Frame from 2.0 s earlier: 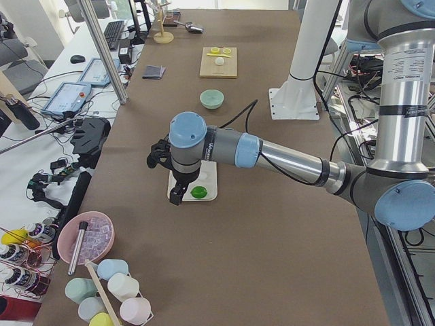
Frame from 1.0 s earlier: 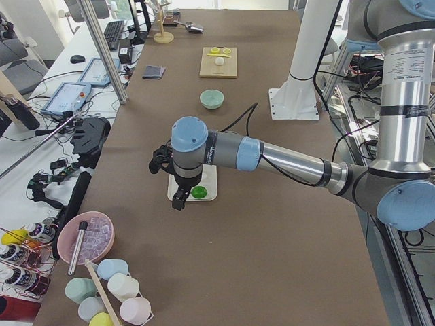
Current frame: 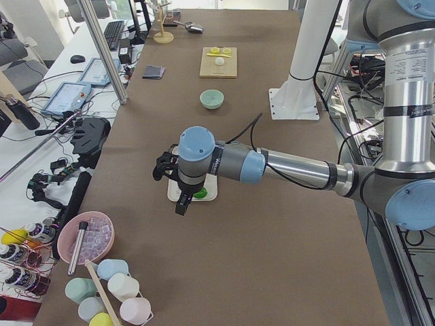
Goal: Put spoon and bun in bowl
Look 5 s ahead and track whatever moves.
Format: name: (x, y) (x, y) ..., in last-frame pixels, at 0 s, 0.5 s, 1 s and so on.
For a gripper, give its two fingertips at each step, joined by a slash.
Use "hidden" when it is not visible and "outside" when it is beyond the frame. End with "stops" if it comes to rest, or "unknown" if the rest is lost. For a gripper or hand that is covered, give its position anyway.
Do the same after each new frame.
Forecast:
white round bun: (220, 61) (220, 61) (220, 61) (220, 61) (220, 61) (220, 61) (220, 61) (220, 61) (216, 65) (210, 78) (208, 90)
left gripper: (178, 214)/(182, 215) (177, 204)/(182, 205) (176, 187)/(180, 188) (174, 170)/(179, 171) (176, 153)/(180, 153) (177, 149)/(181, 150) (177, 146)/(181, 147) (177, 145)/(181, 146) (179, 145)/(183, 146) stops
right gripper: outside outside outside (212, 20)/(214, 20) (214, 36)/(216, 36) (216, 47)/(218, 47) (219, 59)/(221, 59) (220, 61)/(222, 60) (216, 65)/(218, 64) (210, 77)/(212, 76) (208, 87)/(210, 87)

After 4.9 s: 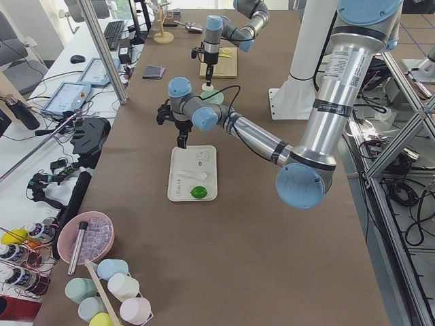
white round bun: (207, 87) (208, 98) (208, 101) stops
white spoon: (193, 175) (193, 175) (193, 175) (193, 175) (193, 175) (193, 169) (194, 159) (199, 135) (205, 109) (208, 92) (209, 95)
left gripper: (179, 147)/(184, 149) (182, 153)/(187, 155) (182, 165)/(186, 166) (182, 171)/(186, 172) (184, 174)/(187, 176) (184, 170)/(188, 172) (184, 159)/(188, 161) (191, 135)/(194, 136) (200, 107)/(202, 108) (204, 89)/(207, 90) (202, 91)/(205, 91)
right gripper: (207, 86)/(209, 86) (207, 80)/(209, 80) (203, 59)/(205, 58) (202, 52)/(204, 51) (202, 49)/(204, 48) (201, 44)/(203, 44) (198, 38)/(200, 38) (199, 30)/(201, 30) (200, 23)/(202, 23) (202, 17)/(204, 17) (203, 17)/(205, 17)

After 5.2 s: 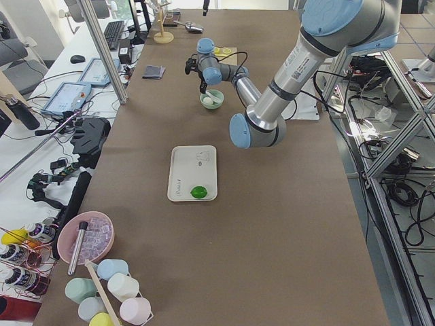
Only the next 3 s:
left gripper: (201, 92)/(204, 93) (192, 109)/(195, 110) (187, 141)/(191, 142) (183, 175)/(188, 177) (180, 207)/(186, 209) (181, 209)/(187, 210) (183, 211)/(189, 212)
right gripper: (203, 16)/(205, 16) (208, 13)/(210, 13) stops

